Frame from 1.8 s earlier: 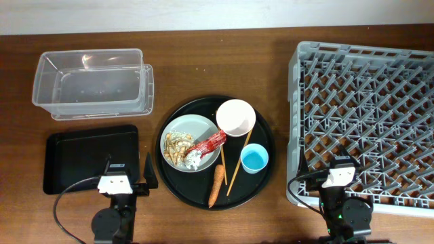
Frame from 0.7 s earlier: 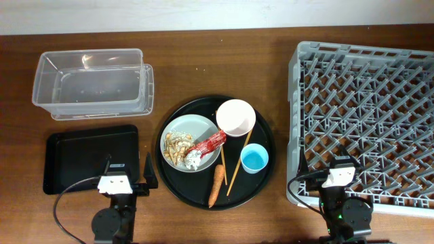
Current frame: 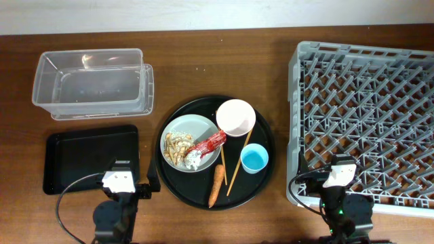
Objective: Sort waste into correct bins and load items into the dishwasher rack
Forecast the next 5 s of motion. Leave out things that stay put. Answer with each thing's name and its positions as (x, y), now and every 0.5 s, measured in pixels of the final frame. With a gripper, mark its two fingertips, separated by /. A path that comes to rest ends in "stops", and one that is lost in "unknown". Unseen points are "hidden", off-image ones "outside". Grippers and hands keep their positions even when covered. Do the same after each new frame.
crumpled white tissue: (193, 160) (193, 160) (191, 156) (190, 152) (189, 148) (161, 129) (133, 111) (122, 104) stops
red wrapper: (207, 144) (207, 144) (207, 146) (207, 148) (207, 149) (207, 149) (207, 149) (207, 149) (204, 148) (161, 102) (124, 81)
robot's left gripper: (116, 157)/(151, 156) (113, 143)/(150, 142) (170, 145)/(199, 150) (187, 161)/(199, 164) (186, 153)/(186, 153) (115, 71)/(132, 68) (177, 112)/(198, 121) (202, 138)/(219, 151) (210, 147)/(210, 147) (167, 88)/(167, 88) (102, 56)/(113, 57)

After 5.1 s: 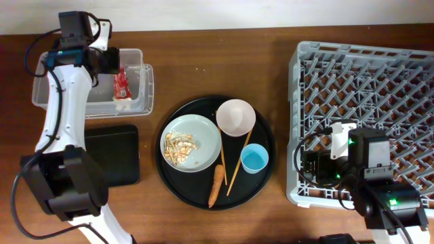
blue cup: (254, 158) (254, 158) (254, 158) (231, 106) (249, 91) (260, 94) (263, 96) (265, 97) (265, 96) (267, 96) (337, 121)
robot's left gripper: (101, 59)/(118, 60) (199, 117)/(214, 122) (236, 149)/(249, 159) (227, 115)/(227, 115) (236, 84)/(236, 84) (252, 90)/(252, 90) (248, 91)/(250, 91) (247, 91)/(247, 91) (251, 88)/(251, 88) (236, 91)/(240, 92) (133, 82)/(142, 82)
robot's right gripper: (303, 156)/(339, 152) (311, 159)/(348, 160) (321, 162)/(359, 170) (327, 153)/(365, 163) (259, 121)/(279, 104) (257, 114)/(269, 93) (257, 113)/(267, 94) (256, 114)/(269, 90) (256, 111)/(269, 89) (258, 109)/(269, 91) (349, 123)/(370, 126)

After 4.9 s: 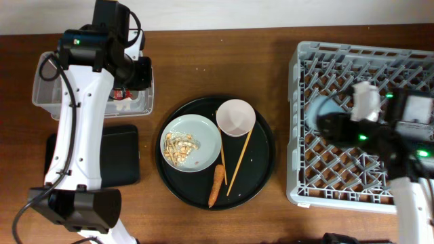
blue cup: (324, 113) (389, 152) (394, 165) stops
pale pink bowl: (236, 118) (236, 118) (236, 118) (236, 118) (236, 118) (313, 79) hidden (411, 99) hidden hidden hidden
robot's left gripper: (136, 82)/(145, 82) (133, 83)/(141, 83) (131, 84)/(143, 84) (121, 88)/(153, 87) (121, 89)/(153, 88) (121, 89)/(153, 88) (121, 91)/(153, 90) (122, 92)/(154, 91) stops
robot's right gripper: (318, 121)/(336, 120) (400, 150)/(416, 163) (386, 153)/(411, 173) (291, 98)/(316, 98) (250, 120)/(260, 119) (310, 75)/(310, 75) outside (429, 113)/(430, 113) (383, 122)/(402, 125) (388, 100)/(402, 107) (367, 106)/(389, 113)

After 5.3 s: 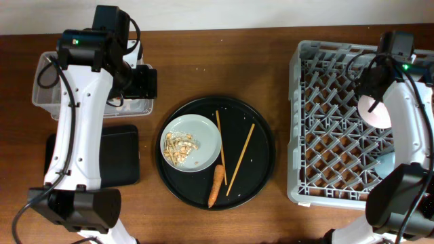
pale pink bowl: (378, 110) hidden hidden hidden (384, 100) stops
robot's left gripper: (122, 94)/(154, 93) (122, 94)/(154, 93) (122, 96)/(154, 95) (119, 96)/(157, 95) (119, 96)/(157, 95) (119, 97)/(157, 95) (119, 97)/(157, 96) (119, 97)/(157, 96) (150, 113)/(186, 117) (196, 169)/(225, 184) (206, 189)/(220, 195)
robot's right gripper: (369, 89)/(398, 98) (353, 110)/(371, 115) (366, 106)/(384, 113) (309, 113)/(331, 117) (231, 149)/(252, 149) (240, 151)/(243, 152) (302, 117)/(302, 117) (307, 129)/(317, 129) (311, 125)/(348, 128) (336, 123)/(372, 135) (336, 124)/(372, 136)

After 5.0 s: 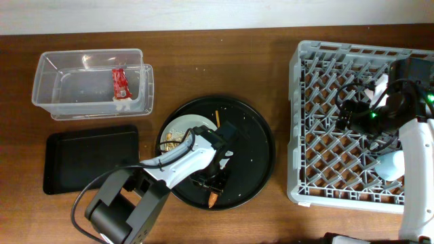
wooden chopstick: (222, 148) (222, 148) (222, 150) (222, 150) (222, 150) (222, 150) (222, 150) (222, 150) (231, 150) (233, 151) (310, 113)
carrot: (216, 185) (213, 186) (210, 186) (180, 150) (96, 139) (78, 160) (85, 161) stops
robot's left gripper: (207, 190)/(219, 194) (208, 189)/(221, 193) (201, 187)/(213, 192) (208, 179)/(211, 180) (81, 142)/(84, 140) (75, 168)/(87, 158) (106, 144)/(123, 134) stops
robot's right gripper: (336, 124)/(372, 136) (336, 124)/(372, 136) (336, 124)/(372, 137) (336, 125)/(372, 137) (336, 125)/(371, 137) (335, 124)/(370, 137) (243, 140)/(275, 135) (217, 164)/(247, 157) (226, 161)/(241, 161) (233, 162)/(234, 162) (308, 128)/(308, 128)

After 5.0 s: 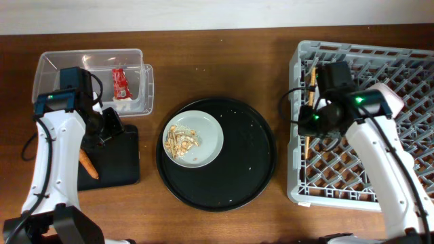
grey plate: (193, 139) (193, 139) (193, 139) (190, 139) (187, 138) (175, 139) (128, 141) (125, 142) (113, 138) (113, 138) (110, 136)
peanut shells and rice scraps: (181, 142) (181, 142) (181, 142) (178, 141) (176, 140) (164, 139) (115, 142) (117, 154) (108, 157) stops
robot's left gripper: (104, 144)/(123, 134) (104, 145)/(123, 135) (179, 121)/(204, 123) (210, 145)/(223, 149) (216, 150)/(219, 151) (209, 151)/(209, 151) (166, 141)/(166, 141) (153, 137)/(153, 137) (122, 125)/(122, 125) (114, 122)/(114, 122) (109, 122)/(109, 122)
robot's right gripper: (308, 128)/(308, 128) (303, 145)/(312, 146) (318, 137)/(345, 144) (317, 137)/(344, 144) (317, 138)/(344, 145) stops

